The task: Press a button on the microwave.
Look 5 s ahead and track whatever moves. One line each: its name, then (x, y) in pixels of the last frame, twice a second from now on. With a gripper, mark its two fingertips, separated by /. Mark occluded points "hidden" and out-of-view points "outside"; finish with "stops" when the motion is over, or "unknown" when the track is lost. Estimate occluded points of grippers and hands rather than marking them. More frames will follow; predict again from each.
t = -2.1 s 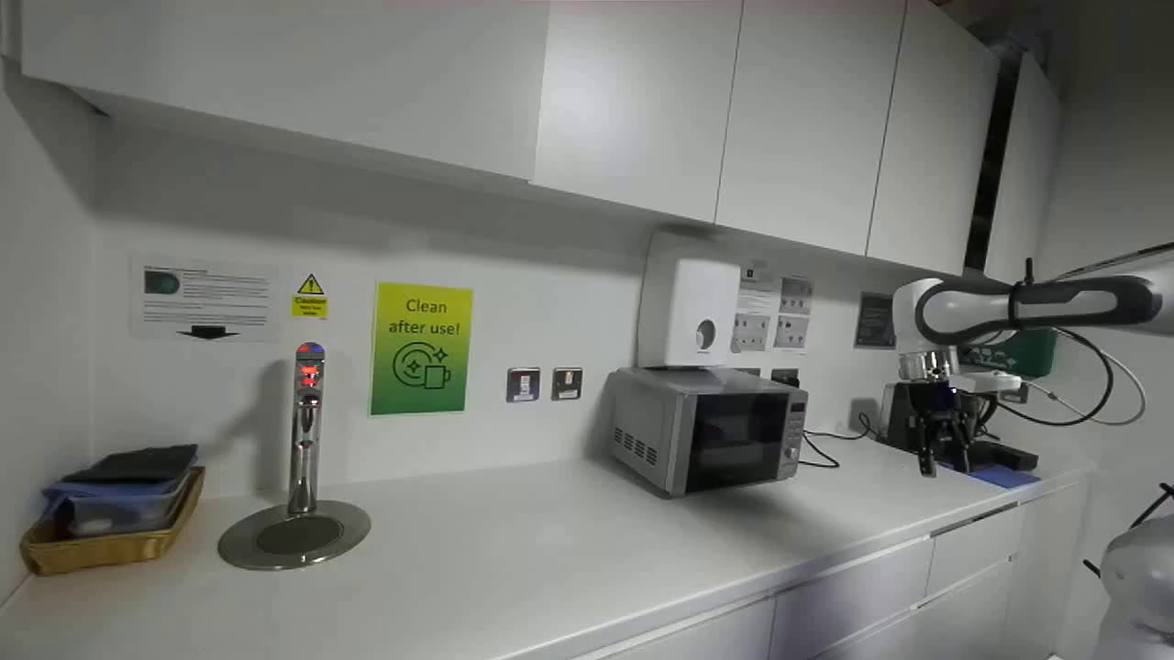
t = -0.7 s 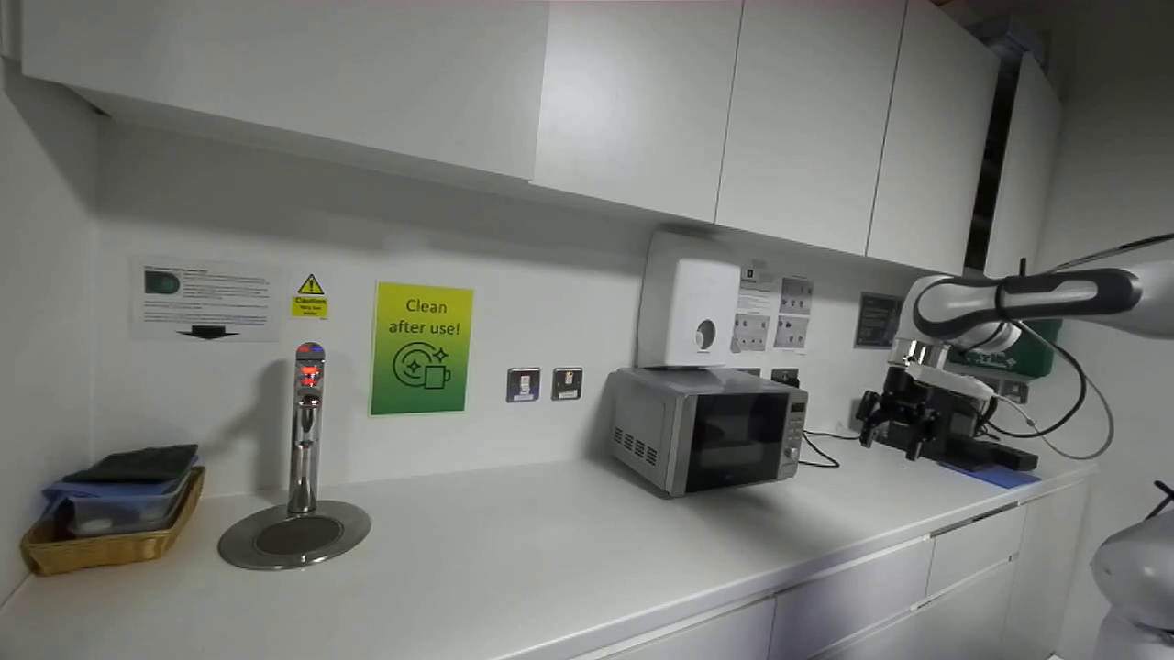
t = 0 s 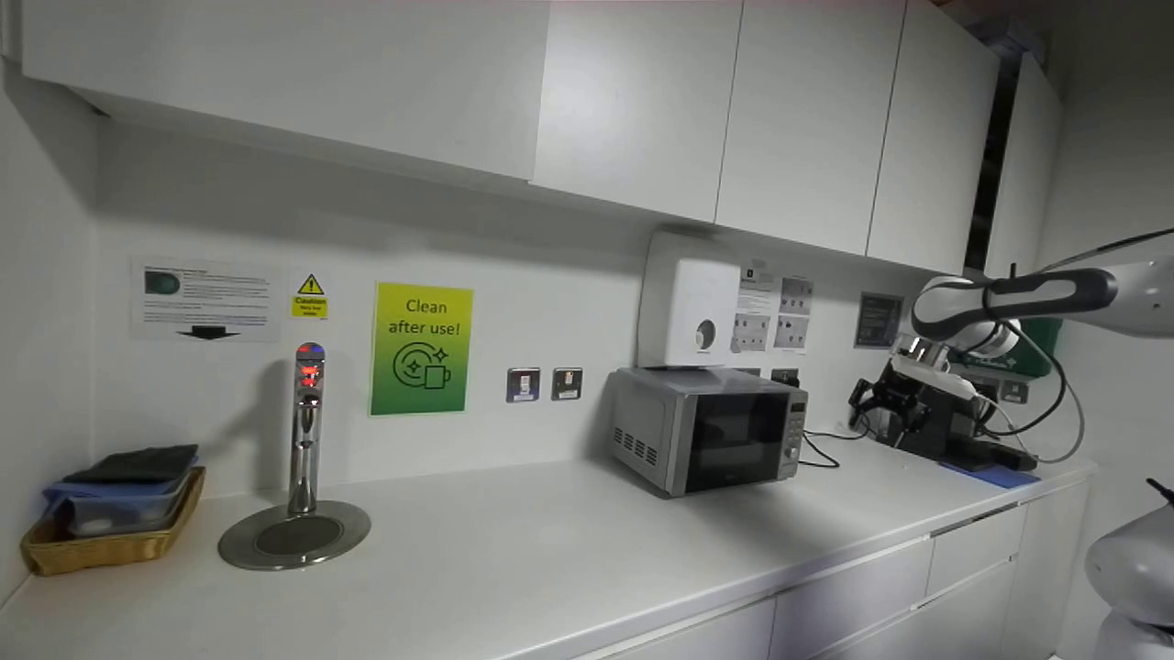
gripper: (890, 446)/(854, 430) (870, 433)/(858, 426) (849, 424)/(849, 424) (840, 421)/(839, 421) (839, 419)/(838, 419) (841, 419)/(841, 419) (841, 420)/(841, 420) (835, 419)/(835, 419) (825, 421)/(825, 421) (818, 424)/(818, 423) (812, 425)/(812, 424)

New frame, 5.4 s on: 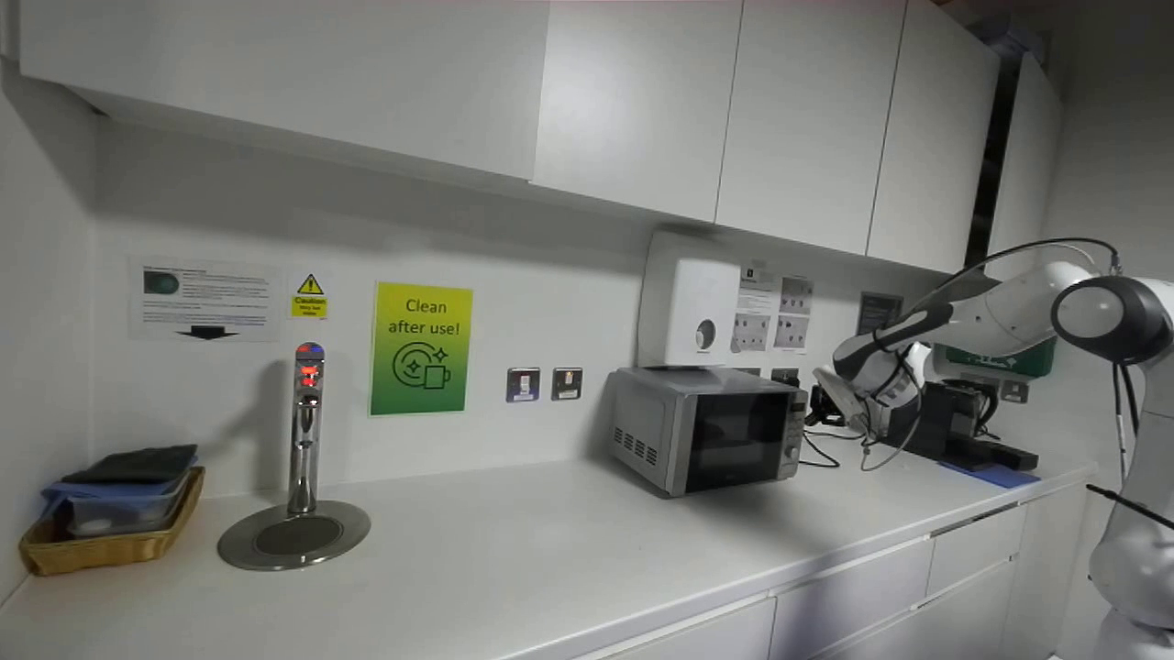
gripper: (808, 424)/(808, 424) (804, 425)/(804, 425) (800, 425)/(800, 425) (799, 426)/(799, 425) (799, 426)/(799, 425) (803, 425)/(803, 424) (814, 424)/(813, 424) (831, 432)/(830, 432) (849, 427)/(849, 426) (863, 421)/(863, 420) (874, 416)/(874, 415)

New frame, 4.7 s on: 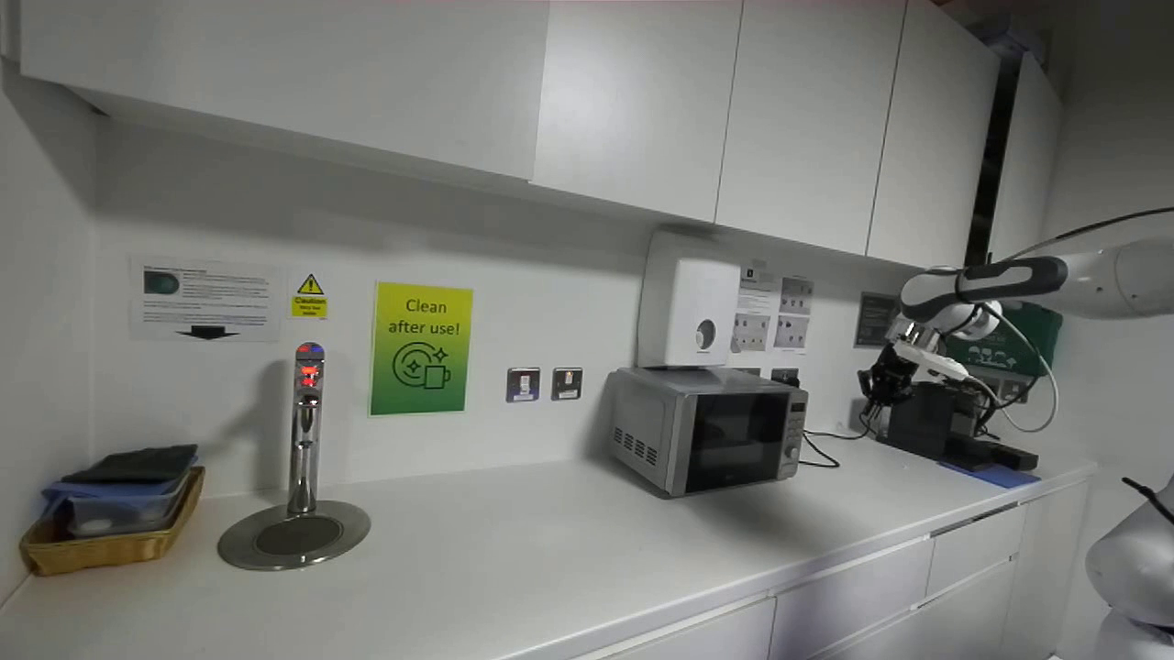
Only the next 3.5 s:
gripper: (868, 419)/(868, 419) (877, 415)/(877, 415) (887, 415)/(886, 414) (890, 413)/(889, 413) (890, 414)/(890, 413) (894, 416)/(886, 413) (903, 416)/(880, 407) (906, 415)/(879, 404)

